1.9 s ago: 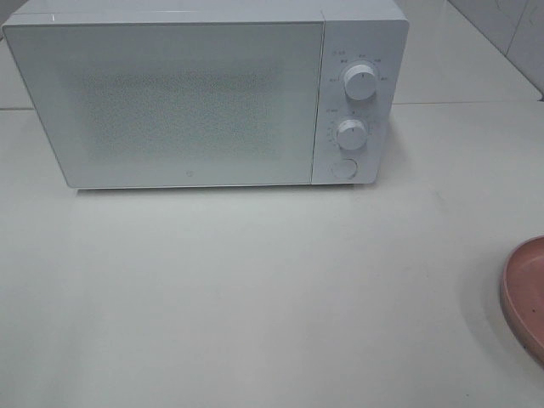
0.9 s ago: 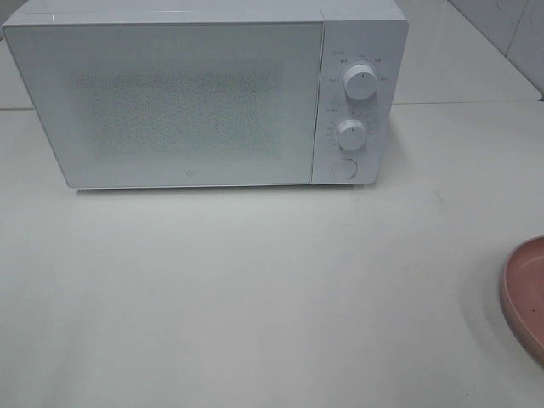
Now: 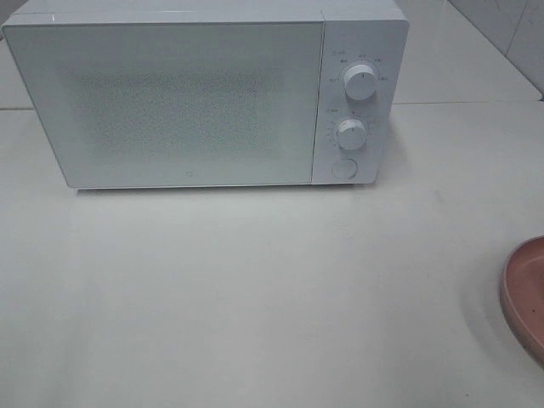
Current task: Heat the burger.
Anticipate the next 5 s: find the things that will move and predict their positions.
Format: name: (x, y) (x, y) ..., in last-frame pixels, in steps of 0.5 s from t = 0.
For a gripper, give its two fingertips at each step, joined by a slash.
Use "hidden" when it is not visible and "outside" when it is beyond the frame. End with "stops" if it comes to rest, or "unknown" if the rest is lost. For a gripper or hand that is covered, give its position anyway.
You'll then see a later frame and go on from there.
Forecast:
black robot gripper: outside outside (524, 100)/(529, 99) (429, 167)/(435, 165) (395, 183)/(401, 181) (370, 194)/(376, 192) (386, 189)/(389, 192) (391, 193)/(393, 199) (383, 188)/(384, 194) (364, 177)/(365, 182) (351, 172)/(352, 177)

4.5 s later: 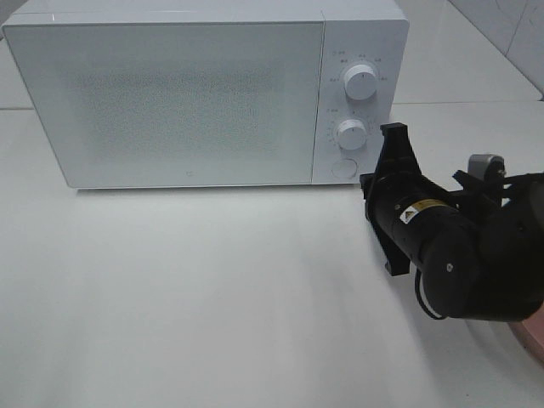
white microwave door: (175, 105) (175, 105) (175, 105) (175, 105) (175, 105) (175, 105) (175, 107) (171, 121) (129, 171) (88, 198) (75, 204)
black robot gripper: (364, 177)/(365, 182) (351, 172)/(352, 177) (342, 167)/(342, 172) (344, 167)/(345, 172) (342, 167)/(343, 172) (341, 164)/(342, 169) (341, 163)/(341, 168) (339, 164)/(340, 169) (338, 163)/(339, 168) (342, 161)/(343, 166) (345, 167)/(347, 172)

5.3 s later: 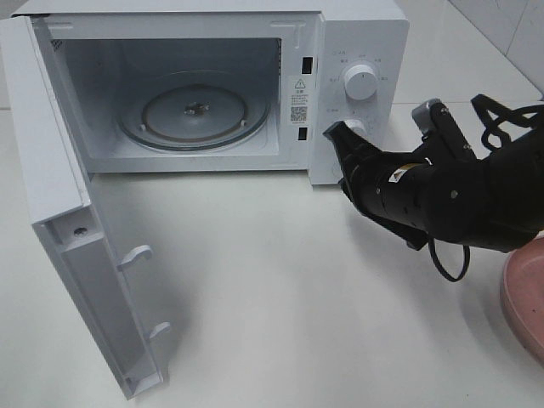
black robot gripper: (342, 179)/(344, 184) (336, 224)/(342, 222) (397, 261)/(419, 261) (459, 275)/(494, 276) (497, 260)/(536, 257) (496, 271)/(539, 264) (485, 289)/(532, 277) (475, 308)/(526, 291) (474, 323)/(520, 302) (491, 318)/(512, 306) (499, 317)/(510, 308)

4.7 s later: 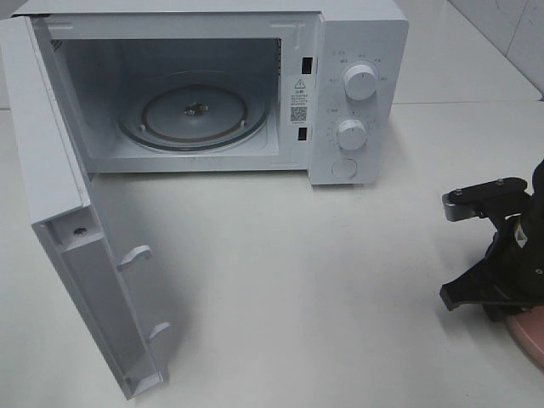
pink plate: (542, 308) (542, 307) (542, 299) hidden hidden hidden hidden (483, 196) (438, 198) (384, 200) (332, 205)
burger: hidden hidden hidden hidden hidden hidden hidden (487, 161) (435, 163) (366, 165) (302, 170)
black robot gripper: (497, 316)/(508, 308) (501, 317)/(512, 309) (520, 321)/(531, 313) (528, 306)/(536, 298) (536, 291)/(540, 283) (542, 275)/(542, 268) (526, 237)/(528, 227) (507, 199)/(513, 187) (462, 193)/(468, 180) (412, 191)/(416, 178) (360, 194)/(363, 181)

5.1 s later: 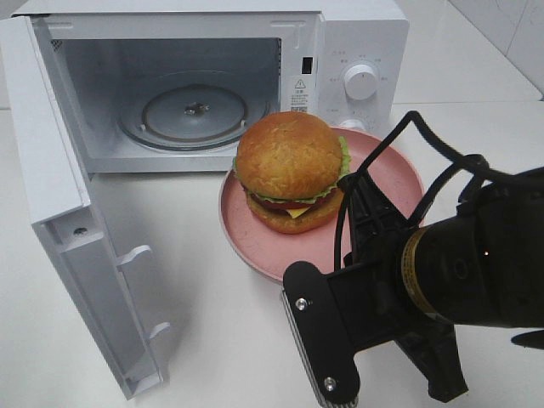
pink plate: (322, 207) (320, 214) (305, 200) (293, 197) (264, 183) (229, 160) (204, 142) (198, 127) (199, 115) (191, 110) (189, 110)
burger: (291, 172) (283, 184) (267, 172) (255, 170) (230, 157) (197, 136) (176, 117) (172, 101) (175, 88) (168, 82) (169, 84)
black robot gripper: (348, 196)/(352, 183) (349, 192)/(352, 180) (340, 168)/(343, 156) (328, 163)/(331, 151) (292, 148)/(295, 136) (254, 127)/(257, 115) (229, 111)/(232, 100) (222, 100)/(224, 89) (222, 92)/(224, 82) (212, 88)/(215, 78) (210, 90)/(212, 79)

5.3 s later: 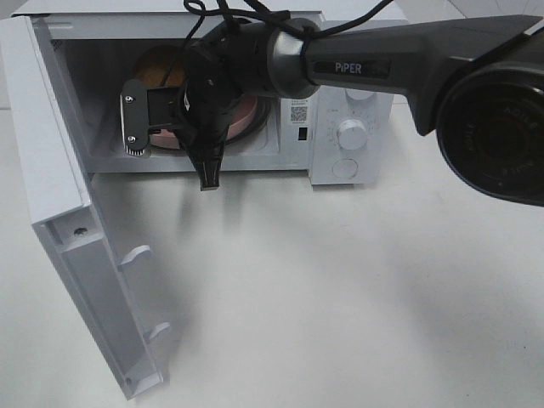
black robot gripper: (209, 92)/(212, 80) (210, 114)/(216, 69) (211, 136)/(220, 59) (212, 158)/(224, 48) (246, 173)/(278, 45) (308, 206)/(356, 70) (383, 247)/(435, 108) (460, 292)/(495, 156) (522, 328)/(542, 196) outside outside

